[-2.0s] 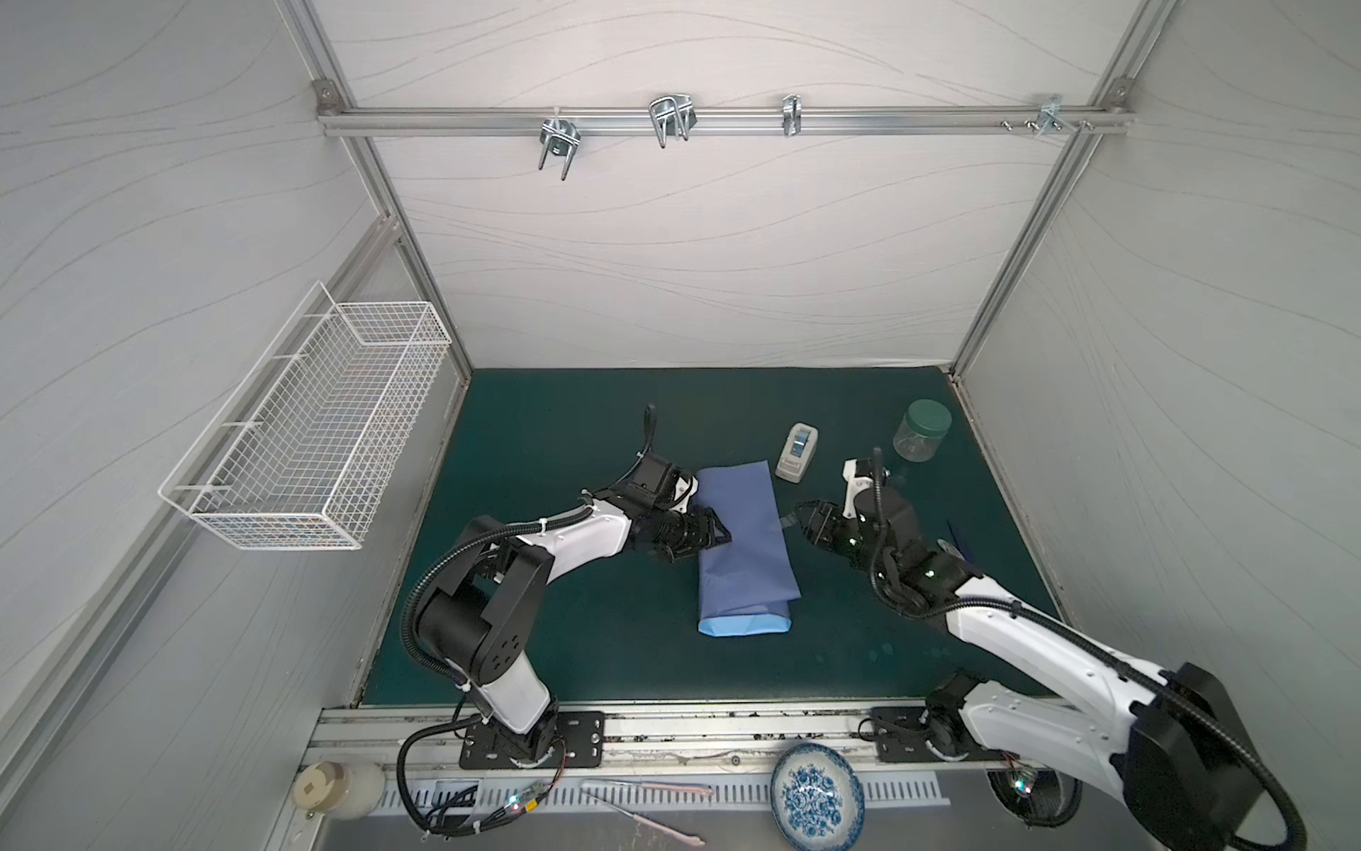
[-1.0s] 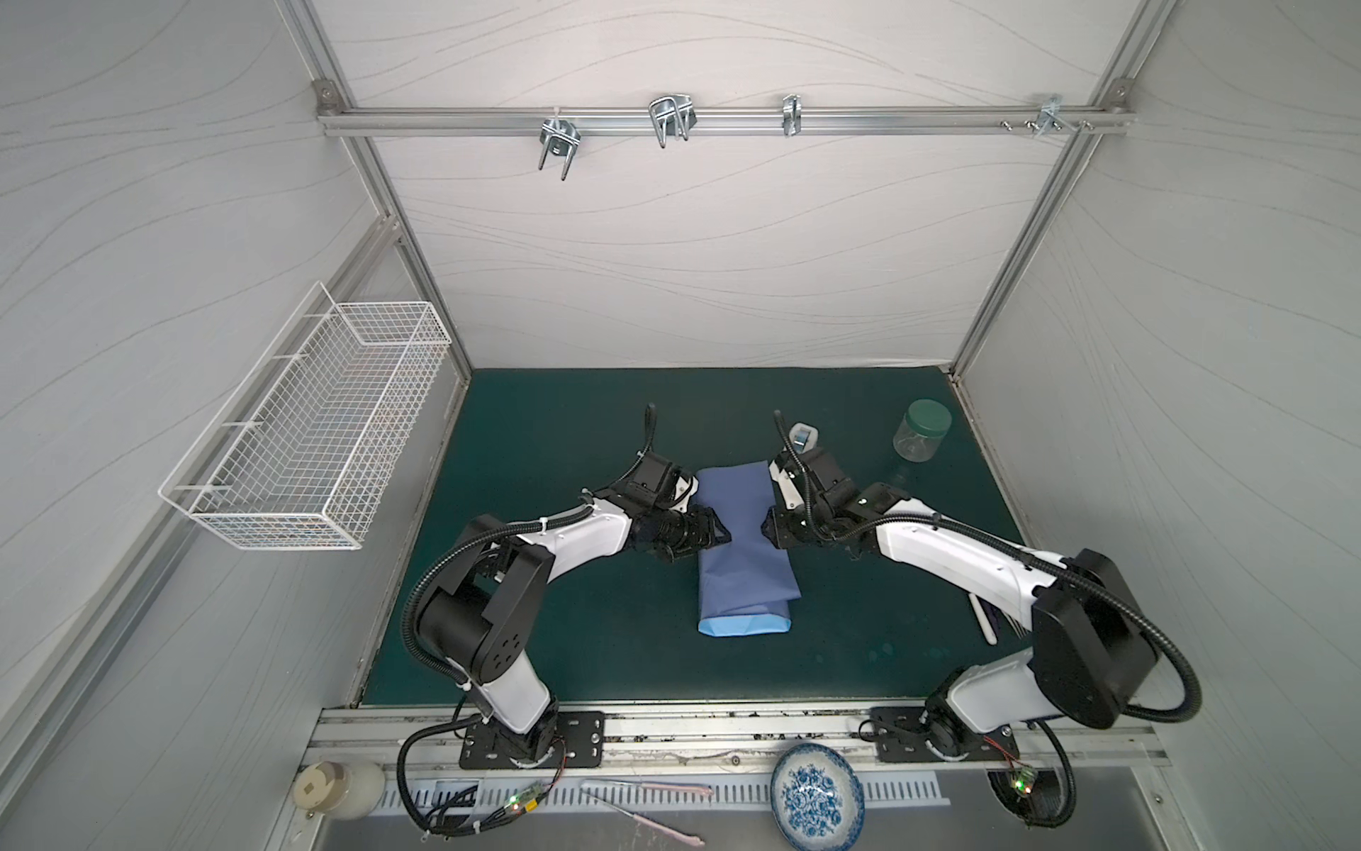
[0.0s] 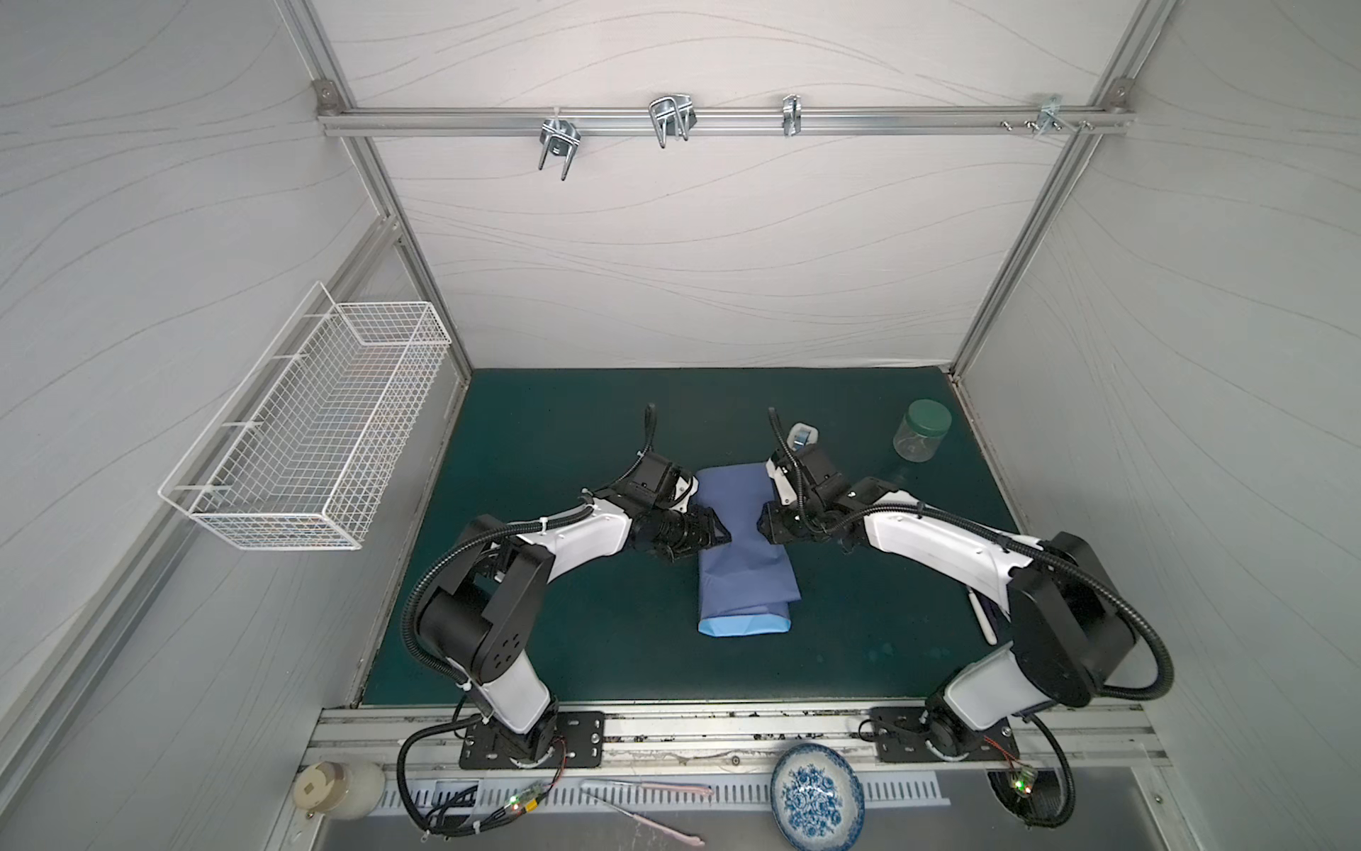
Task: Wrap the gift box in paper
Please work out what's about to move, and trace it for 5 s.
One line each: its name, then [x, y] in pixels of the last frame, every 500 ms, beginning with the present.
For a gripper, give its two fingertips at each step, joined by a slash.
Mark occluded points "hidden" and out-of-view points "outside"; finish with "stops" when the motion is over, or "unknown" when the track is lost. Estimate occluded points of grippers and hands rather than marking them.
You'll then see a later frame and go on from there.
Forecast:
gift box in blue wrapping paper: [744, 547] [744, 547] [744, 547] [744, 547] [744, 547] [744, 547] [742, 547] [742, 547] [742, 547] [744, 547] [715, 535]
piece of clear tape: [749, 523] [747, 521] [746, 521] [744, 521] [742, 521] [742, 521] [740, 521] [740, 521] [740, 521] [742, 521] [713, 509]
robot's left gripper: [703, 548]/[728, 540] [703, 548]/[728, 540] [703, 548]/[728, 540] [703, 548]/[728, 540] [702, 547]/[728, 540] [700, 547]/[729, 539] [687, 549]/[725, 537] [690, 537]/[724, 523] [684, 527]/[719, 513] [701, 556]/[728, 541] [680, 538]/[703, 521]
robot's right gripper: [756, 526]/[773, 523] [753, 525]/[771, 523] [751, 524]/[769, 524] [745, 521]/[767, 524] [734, 515]/[763, 525] [746, 520]/[780, 529] [768, 525]/[805, 530] [756, 534]/[788, 539] [766, 522]/[797, 528] [752, 526]/[781, 533] [719, 517]/[744, 524]

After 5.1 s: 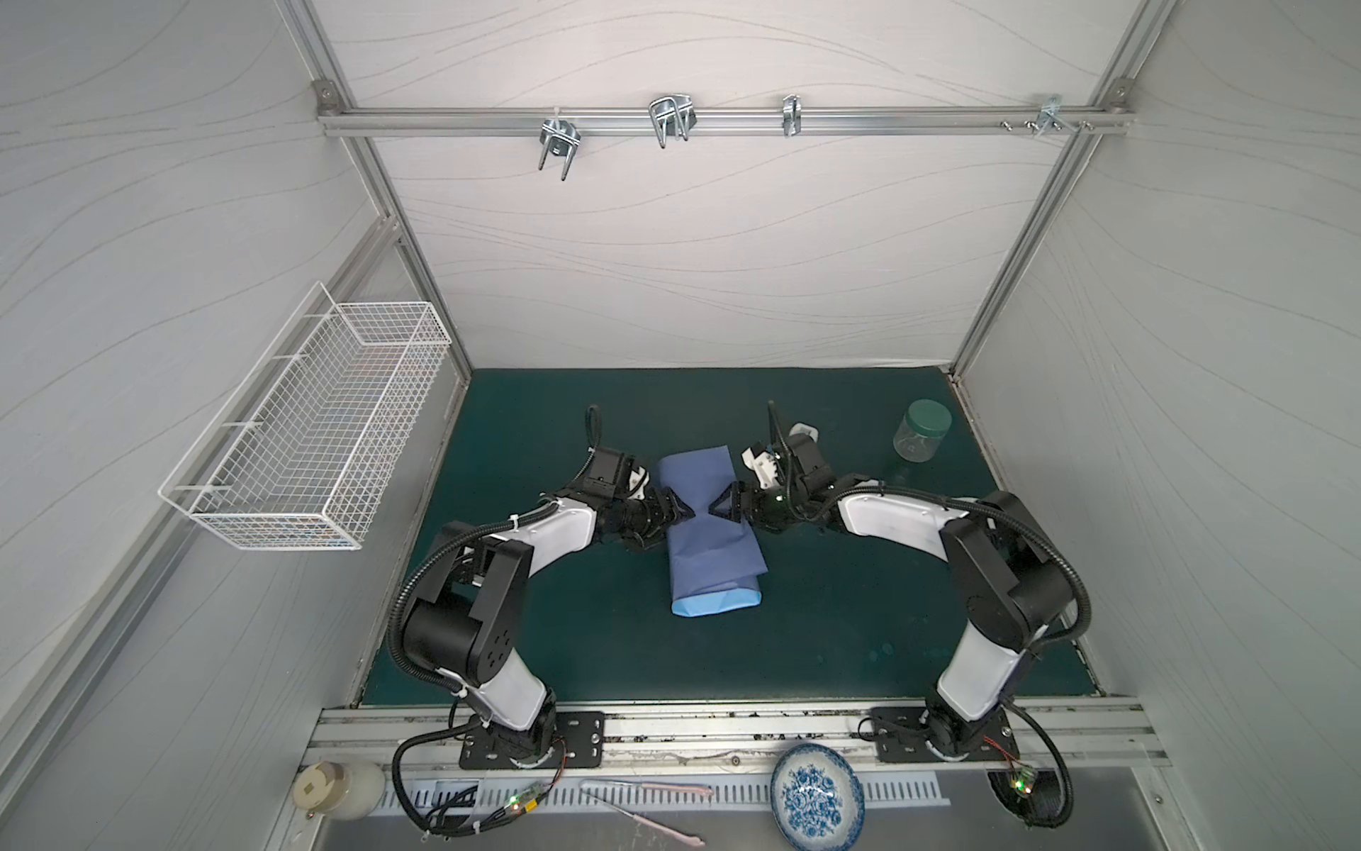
robot's left gripper: [669, 533]/[693, 514] [655, 573]/[688, 558] [657, 593]/[691, 582] [658, 586]/[689, 580] [663, 583]/[691, 579] [663, 580]/[692, 578] [665, 575]/[685, 576] stops
robot's right gripper: [708, 508]/[735, 515] [727, 553]/[763, 547] [730, 573]/[765, 564] [732, 574]/[763, 563] [729, 569]/[759, 556] [733, 564]/[751, 556] [734, 562]/[748, 556] stops

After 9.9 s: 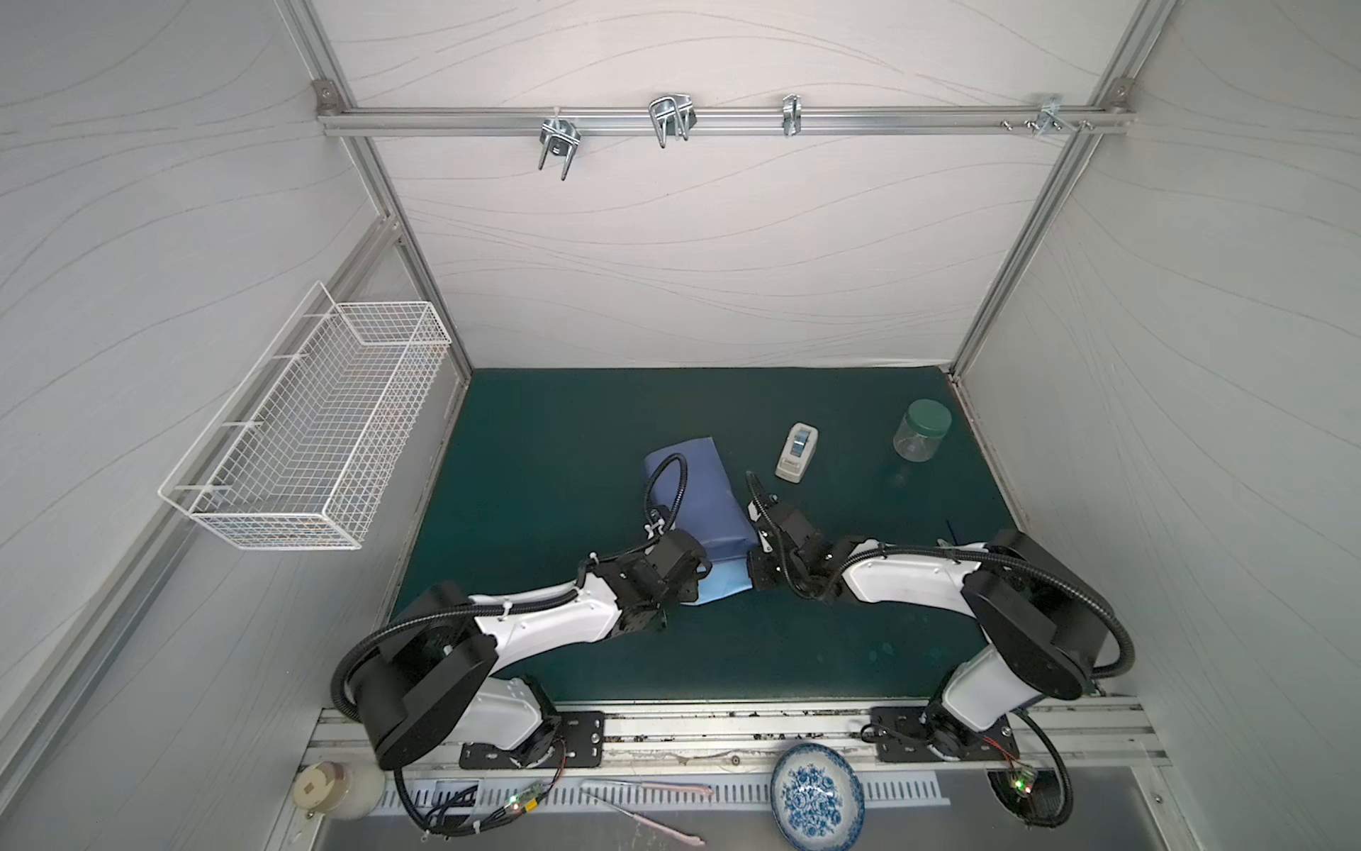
robot's left gripper: [669, 569]/[690, 568] [652, 543]/[695, 553] [672, 522]/[701, 567] [685, 516]/[697, 565] stops

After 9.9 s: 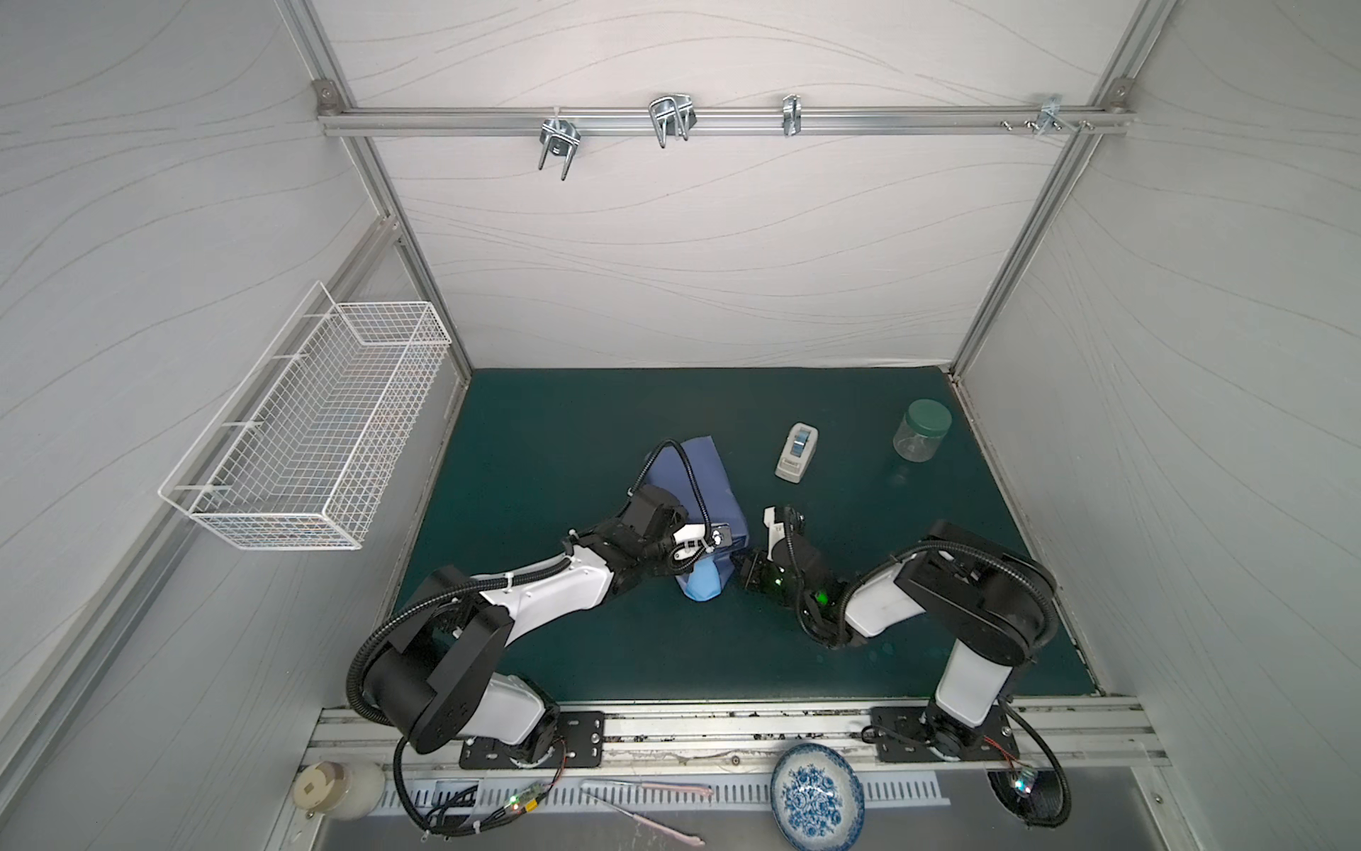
robot's right gripper: [731, 552]/[733, 552] [728, 558]/[730, 558] [723, 570]/[724, 570] [735, 555]/[736, 555] [720, 571]/[722, 571] [727, 563]/[729, 563] [718, 582]/[719, 582] [720, 590]/[722, 590] [748, 560]/[750, 560] [724, 558]/[725, 558] [721, 551]/[723, 551]

